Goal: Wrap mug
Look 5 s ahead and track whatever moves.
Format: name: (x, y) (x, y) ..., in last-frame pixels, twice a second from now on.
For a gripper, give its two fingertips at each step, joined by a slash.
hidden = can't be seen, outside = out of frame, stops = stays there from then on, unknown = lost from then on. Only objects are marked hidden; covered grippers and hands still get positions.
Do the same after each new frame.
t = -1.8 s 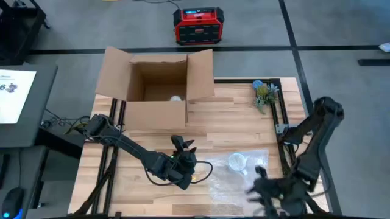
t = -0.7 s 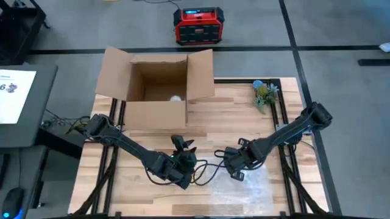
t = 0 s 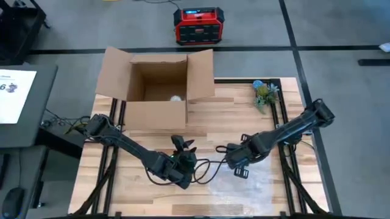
left gripper: (194, 140)/(197, 147) (194, 140)/(197, 147) (195, 143)/(197, 150) (199, 162)/(197, 170) (214, 168)/(211, 178) (213, 169)/(209, 180) (212, 167)/(209, 176) (209, 165)/(207, 174) (213, 166)/(211, 172) (222, 158)/(220, 166) (227, 152)/(226, 157)

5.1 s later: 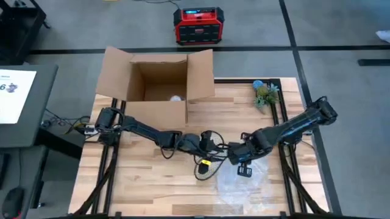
left gripper: (228, 151)/(227, 155) (228, 151)/(227, 153) (228, 151)/(227, 154) (226, 158)/(224, 163) (215, 169)/(213, 176) (216, 168)/(214, 174) (216, 171)/(214, 175) stops

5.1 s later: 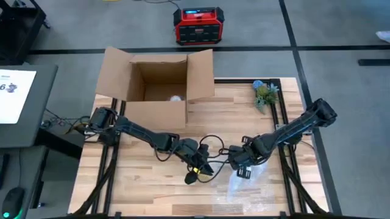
right gripper: (234, 158)/(233, 165) (236, 156)/(235, 164) (237, 156)/(235, 165) (235, 153)/(234, 161) (241, 162)/(240, 170) (255, 185)/(254, 195) (252, 178)/(250, 189) (244, 164)/(242, 174) (237, 153)/(234, 162) (235, 152)/(233, 159) (247, 153)/(245, 163)

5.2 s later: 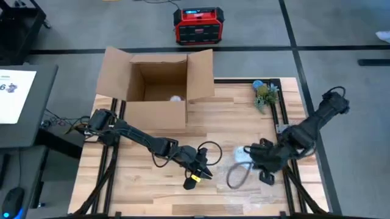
clear bubble wrap sheet: (245, 176) (245, 176) (245, 176) (246, 175) (247, 173) (248, 173) (247, 172) (246, 171) (245, 169) (243, 166) (241, 163)
right gripper: (252, 156)/(250, 167) (238, 154)/(236, 162) (236, 151)/(234, 158) (235, 151)/(233, 158) (234, 153)/(232, 161) (246, 170)/(245, 180) (257, 196)/(257, 203) (256, 194)/(256, 198) (250, 181)/(250, 185) (241, 174)/(241, 178) (232, 166)/(232, 170)

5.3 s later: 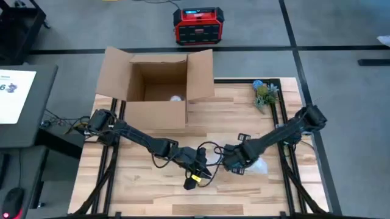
white mug: (246, 156) (246, 156) (245, 156) (245, 156) (245, 156) (244, 156) (243, 155) (241, 155) (238, 155) stops
clear bubble wrap sheet: (240, 162) (239, 160) (237, 159) (236, 158) (236, 158) (236, 158) (234, 157) (233, 157) (231, 157) stops
left gripper: (212, 175)/(210, 179) (212, 176)/(210, 179) (211, 176)/(210, 180) (211, 176)/(210, 180) (211, 176)/(210, 179) (211, 176)/(210, 180) (211, 176)/(210, 180) (211, 176)/(210, 180) (211, 176)/(210, 180) (219, 171)/(217, 175) (230, 161)/(229, 165)
right gripper: (227, 161)/(226, 165) (232, 156)/(231, 162) (229, 155)/(228, 161) (230, 152)/(228, 160) (240, 150)/(236, 159) (239, 150)/(236, 159) (231, 152)/(229, 159) (235, 154)/(232, 161) (242, 156)/(239, 163) stops

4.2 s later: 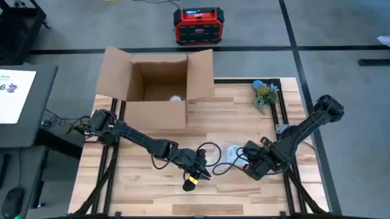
white mug: (236, 155) (236, 155) (236, 155) (234, 155) (229, 154) (224, 153) (219, 152) (216, 147) (218, 145) stops
clear bubble wrap sheet: (230, 157) (230, 157) (229, 157) (227, 157) (222, 157) (217, 157) (211, 156) (206, 154) stops
left gripper: (211, 176)/(210, 180) (223, 167)/(222, 171) (235, 157)/(234, 162) (242, 150)/(241, 154) (229, 149)/(229, 154) (217, 148)/(216, 153) (206, 148)/(206, 152) (200, 148)/(199, 153) (189, 153)/(190, 158) (186, 153)/(188, 158) (184, 154)/(186, 158)
right gripper: (245, 156)/(241, 164) (244, 156)/(241, 163) (243, 155)/(240, 162) (241, 155)/(239, 161) (236, 153)/(233, 159) (230, 151)/(228, 157) (223, 148)/(221, 153) (213, 140)/(211, 146) (208, 138)/(207, 144) (205, 139)/(204, 145) (202, 141)/(201, 146)

